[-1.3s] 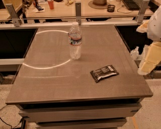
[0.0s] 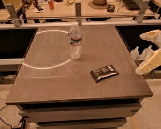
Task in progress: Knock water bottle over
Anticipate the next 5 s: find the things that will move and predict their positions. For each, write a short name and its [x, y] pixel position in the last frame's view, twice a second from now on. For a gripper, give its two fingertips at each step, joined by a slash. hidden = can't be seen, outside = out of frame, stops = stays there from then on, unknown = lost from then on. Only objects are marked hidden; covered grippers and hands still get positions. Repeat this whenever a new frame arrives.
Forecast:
robot gripper: [137, 72]/[141, 36] [127, 68]/[134, 36] [116, 64]/[127, 35] [102, 59]/[117, 35] [93, 57]/[110, 35] [91, 57]/[108, 36] [86, 58]/[102, 37] [81, 58]/[95, 37] [77, 57]/[91, 37] [72, 56]/[87, 36] [69, 53]/[83, 36]

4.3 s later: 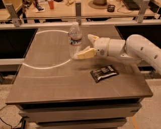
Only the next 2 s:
clear plastic water bottle: [75, 42] [75, 42] [75, 42] [75, 39] [75, 37]
robot gripper: [73, 57]/[89, 36] [70, 54]/[84, 36] [67, 51]/[80, 36] [67, 45]/[75, 37] [68, 42]/[74, 36]

